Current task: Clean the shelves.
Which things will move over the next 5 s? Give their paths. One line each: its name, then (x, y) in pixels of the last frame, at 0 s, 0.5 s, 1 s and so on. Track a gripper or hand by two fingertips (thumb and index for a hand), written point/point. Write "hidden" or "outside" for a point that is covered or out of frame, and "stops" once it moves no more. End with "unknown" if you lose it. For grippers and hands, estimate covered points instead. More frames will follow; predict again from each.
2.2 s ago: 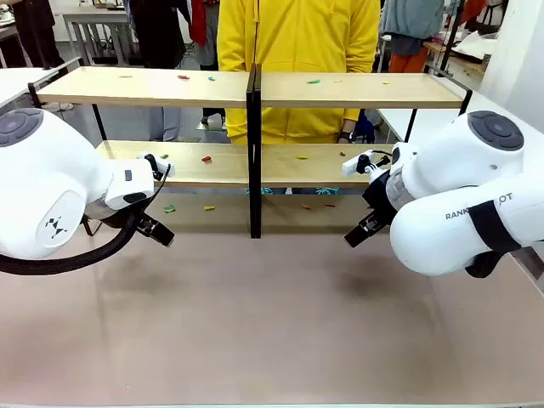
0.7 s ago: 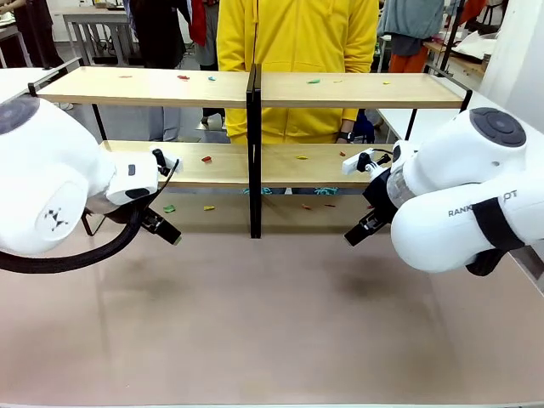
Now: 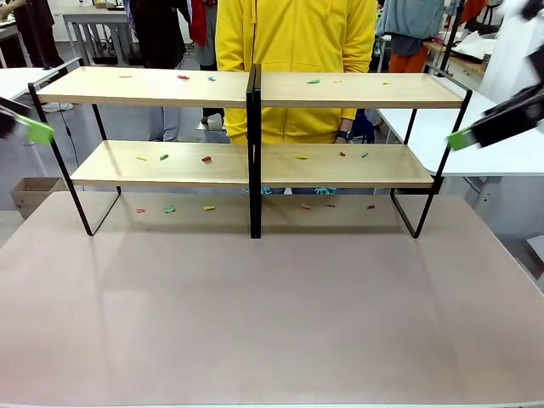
turquoise microfiber duster: (255, 184) (257, 183) (283, 122) hidden hidden hidden hidden (218, 2) (210, 6) (206, 10) (206, 13)
hand on the left: (247, 166)/(242, 173) (247, 163)/(242, 171) (260, 96)/(252, 106) outside outside outside (229, 0)/(218, 0) (236, 6)/(223, 5) (242, 13)/(229, 14) (243, 14)/(231, 17) (241, 14)/(231, 19)
robot's left gripper: (46, 134)/(28, 112) outside outside outside outside outside outside outside (16, 15)/(23, 42) outside/(108, 39) outside/(127, 50)
robot's right gripper: (489, 123)/(454, 143) outside/(513, 108) outside/(509, 102) outside/(511, 88) outside/(509, 78) stops

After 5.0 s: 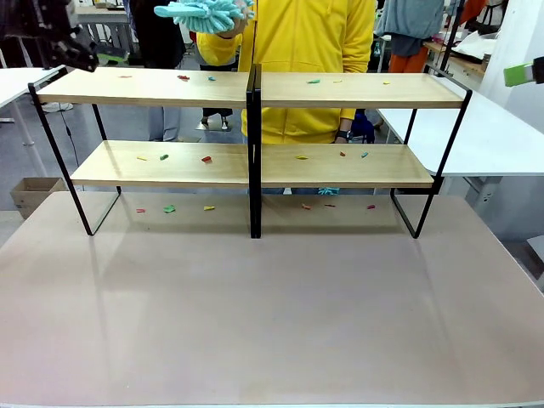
turquoise microfiber duster: (206, 13) (208, 15) (211, 17) (214, 19) (214, 15) (154, 5) hidden hidden hidden hidden hidden
turquoise microfiber duster: (331, 180) (331, 180) (331, 180) (332, 180) (335, 180) (333, 181) (310, 185) hidden hidden (248, 185) (266, 183)
hand on the left: (241, 14)/(231, 19) (242, 16)/(232, 20) (246, 15)/(236, 22) (251, 12)/(241, 22) (255, 7)/(246, 16) (282, 71)/(278, 83) (278, 147)/(274, 159) (253, 180)/(248, 188) (240, 194)/(235, 200) (243, 180)/(238, 189) (253, 161)/(248, 171)
hand on the right: (335, 164)/(339, 173) (335, 164)/(339, 173) (335, 164)/(339, 173) (336, 165)/(340, 173) (340, 165)/(344, 174) (346, 166)/(350, 175) (336, 176)/(339, 185) (334, 185)/(338, 194) (342, 188)/(346, 196) (332, 182)/(333, 192) (342, 169)/(344, 179)
robot's left gripper: outside/(127, 50) outside/(172, 39) outside/(193, 41) outside/(201, 28) (205, 7)/(205, 19) outside/(180, 2) outside outside outside outside outside

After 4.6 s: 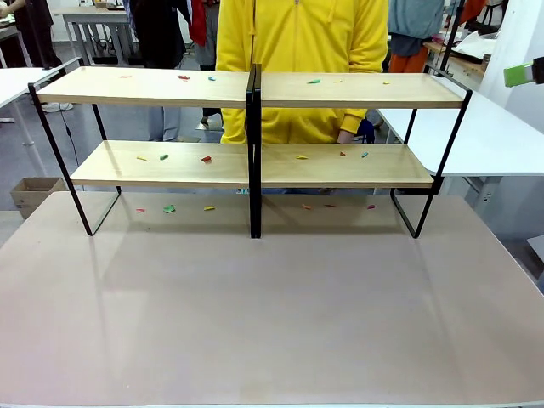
turquoise microfiber duster: hidden hidden (10, 202) (30, 281) (64, 301) (122, 276) (157, 264) (170, 258) (183, 249) (196, 241) (190, 235)
turquoise microfiber duster: (248, 185) (270, 182) (291, 33) (246, 34) (210, 39) (165, 41) (125, 42) (131, 40) (159, 35) (187, 30) (226, 145)
hand on the left: (243, 177)/(238, 187) (255, 157)/(250, 167) (262, 37)/(258, 48) (233, 13)/(227, 24) (209, 4)/(200, 11) (177, 7)/(165, 8) (146, 10)/(134, 9) (143, 12)/(132, 14) (154, 13)/(145, 21) (164, 14)/(159, 28) (214, 124)/(208, 133)
hand on the right: (327, 181)/(328, 191) (345, 167)/(348, 176) (339, 164)/(343, 173) (340, 165)/(344, 175) (338, 167)/(342, 176) (336, 168)/(339, 177) (334, 169)/(338, 178) (333, 169)/(337, 178) (332, 169)/(336, 178) (331, 169)/(334, 178) (326, 170)/(329, 179)
robot's left gripper: outside outside outside outside outside (83, 291)/(80, 293) (130, 286)/(127, 288) (156, 254)/(153, 256) (180, 256)/(176, 258) (188, 265)/(184, 266) (181, 260)/(177, 261)

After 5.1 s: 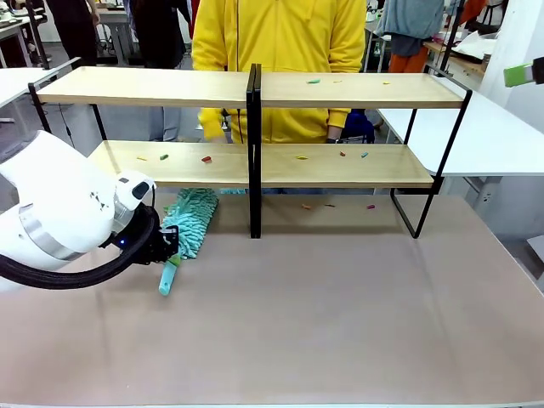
turquoise microfiber duster: (187, 235) (150, 224) (122, 219) (104, 216) (122, 227) (123, 241) (32, 250) (4, 161) (0, 94) (1, 105) (5, 157)
turquoise microfiber duster: (231, 178) hidden hidden (239, 173) (259, 132) (273, 107) (283, 124) (314, 127) (346, 131) (372, 135) (389, 135)
green scrap: (168, 208) hidden hidden hidden hidden hidden hidden hidden (94, 224) stops
yellow scrap: (302, 157) (302, 157) (302, 157) (302, 157) (302, 157) (302, 157) (307, 158) (337, 159) (359, 159) hidden hidden
hand on the left: (226, 153)/(219, 161) (229, 183)/(223, 191) (229, 168)/(223, 176) (232, 147)/(225, 155) (243, 102)/(235, 109) (257, 71)/(249, 76) (280, 83)/(273, 89) (305, 90)/(298, 96) (331, 99)/(324, 107) (351, 107)/(344, 116) (360, 111)/(353, 119)
hand on the right: (325, 170)/(328, 179) (323, 184)/(326, 192) (323, 179)/(326, 190) (325, 175)/(327, 187) (333, 171)/(335, 182) (339, 167)/(342, 177) (341, 164)/(344, 174) (343, 162)/(346, 171) (346, 159)/(349, 168) (350, 158)/(353, 167) (352, 159)/(355, 168)
robot's left gripper: (179, 261)/(174, 263) (145, 248)/(141, 250) (116, 258)/(110, 260) (109, 237)/(103, 239) (130, 232)/(124, 234) (108, 260)/(102, 261) outside outside outside outside outside

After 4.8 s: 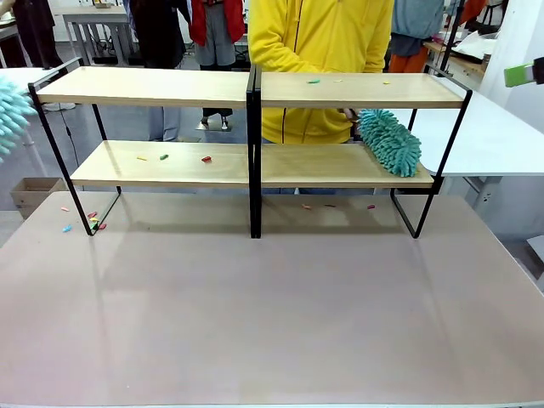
turquoise microfiber duster: (2, 119) (10, 213) (16, 250) (32, 250) (54, 246) (50, 243) (37, 247) (50, 241) (63, 235) (64, 235) (71, 225)
turquoise microfiber duster: (383, 137) (397, 132) (359, 151) (290, 177) (253, 183) hidden hidden hidden (269, 132) (285, 177) (318, 177)
hand on the left: (359, 110)/(353, 119) (362, 111)/(353, 118) (323, 127)/(315, 134) (271, 154)/(264, 163) (248, 177)/(243, 186) (242, 184)/(238, 193) (241, 184)/(236, 193) (251, 137)/(246, 145) (262, 89)/(255, 98) (291, 138)/(282, 142) (314, 139)/(309, 144)
hand on the right: (351, 157)/(354, 167) (352, 161)/(356, 170) (357, 164)/(361, 174) (357, 171)/(360, 181) (344, 180)/(346, 190) (338, 184)/(340, 194) (342, 184)/(344, 194) (350, 177)/(353, 186) (358, 169)/(361, 178) (358, 164)/(361, 174) (361, 163)/(365, 173)
robot's left gripper: outside outside outside outside (20, 273)/(16, 272) (18, 255)/(12, 254) (10, 264)/(4, 263) (23, 266)/(16, 265) (42, 256)/(35, 254) (42, 262)/(35, 260) (51, 244)/(45, 242)

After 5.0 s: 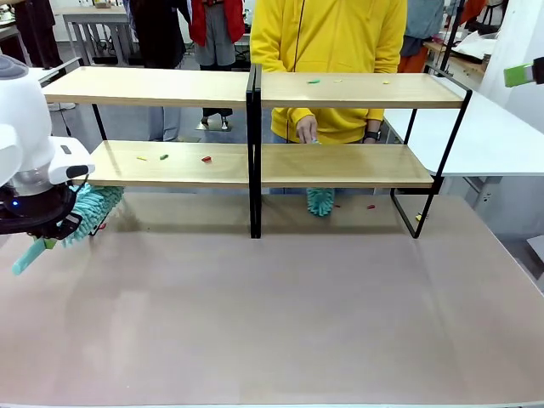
turquoise microfiber duster: (71, 225) (81, 228) (91, 231) (100, 235) (103, 236) (104, 239) (87, 247) (89, 242) (106, 237) (130, 235) (91, 231)
turquoise microfiber duster: (318, 177) (346, 176) (374, 174) (382, 170) (383, 167) (359, 153) (296, 169) hidden hidden hidden (285, 128)
thin dark red scrap: (336, 206) hidden hidden hidden hidden (405, 207) stops
crimson scrap: (371, 207) hidden hidden hidden hidden (406, 207) stops
hand on the left: (314, 139)/(309, 144) (335, 139)/(329, 144) (356, 138)/(350, 144) (362, 134)/(358, 141) (360, 129)/(356, 138) (334, 123)/(330, 131) (276, 139)/(270, 148) (249, 164)/(244, 173) (243, 175)/(237, 184) (243, 177)/(238, 185) (247, 109)/(241, 117)
hand on the right: (361, 163)/(365, 173) (363, 162)/(367, 172) (365, 162)/(369, 171) (367, 161)/(370, 171) (368, 161)/(371, 171) (367, 163)/(370, 172) (364, 167)/(368, 176) (355, 178)/(358, 188) (351, 184)/(355, 193) (354, 184)/(357, 193) (359, 173)/(363, 182)
robot's left gripper: (51, 244)/(45, 242) (57, 259)/(51, 257) (70, 260)/(64, 258) (85, 271)/(79, 269) (83, 267)/(78, 265) (85, 266)/(80, 264) (64, 275)/(58, 273) (63, 277)/(56, 275) (76, 273)/(69, 272) (108, 264)/(103, 262) (67, 250)/(63, 247)

